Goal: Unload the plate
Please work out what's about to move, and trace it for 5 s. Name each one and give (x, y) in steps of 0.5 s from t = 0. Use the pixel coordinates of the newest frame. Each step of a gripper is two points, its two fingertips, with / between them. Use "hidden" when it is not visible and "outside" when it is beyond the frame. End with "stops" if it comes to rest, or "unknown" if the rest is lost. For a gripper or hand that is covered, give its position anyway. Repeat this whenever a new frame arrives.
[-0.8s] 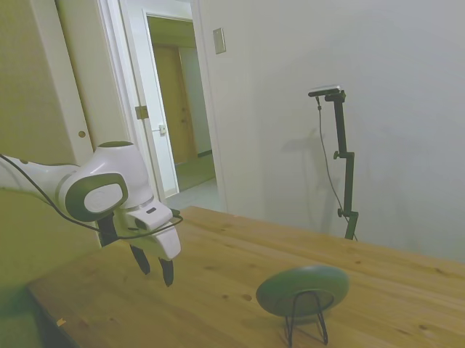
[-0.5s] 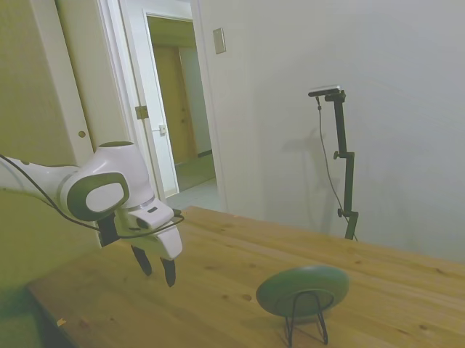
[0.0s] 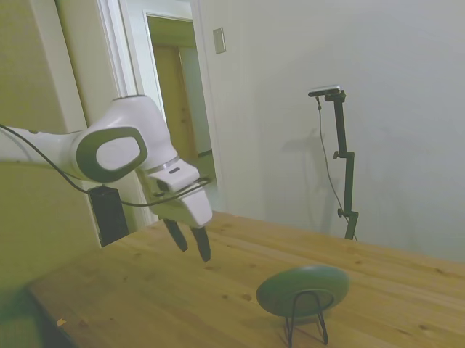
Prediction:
green plate: (302, 291) (302, 291) (302, 291) (302, 291) (302, 291) (302, 291) (302, 291) (302, 291) (301, 291) (301, 276) (289, 241)
gripper: (208, 258)/(187, 249) (267, 252)/(247, 243) (309, 265)/(289, 256) (322, 263)/(301, 253) (319, 275)/(298, 264) (315, 285)/(295, 272) (318, 292)/(298, 278) (321, 289)/(310, 281) (320, 286)/(316, 282) (319, 273)/(319, 273) (308, 215)/(308, 215)

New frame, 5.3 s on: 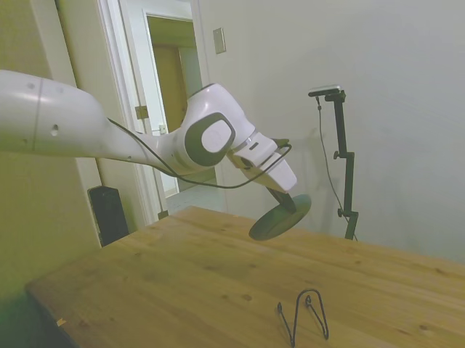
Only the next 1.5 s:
green plate: (280, 217) (277, 239) (269, 253) (270, 254)
gripper: (294, 210)/(294, 210) (290, 236)/(290, 236) (290, 267)/(290, 267) (293, 267)/(293, 267)

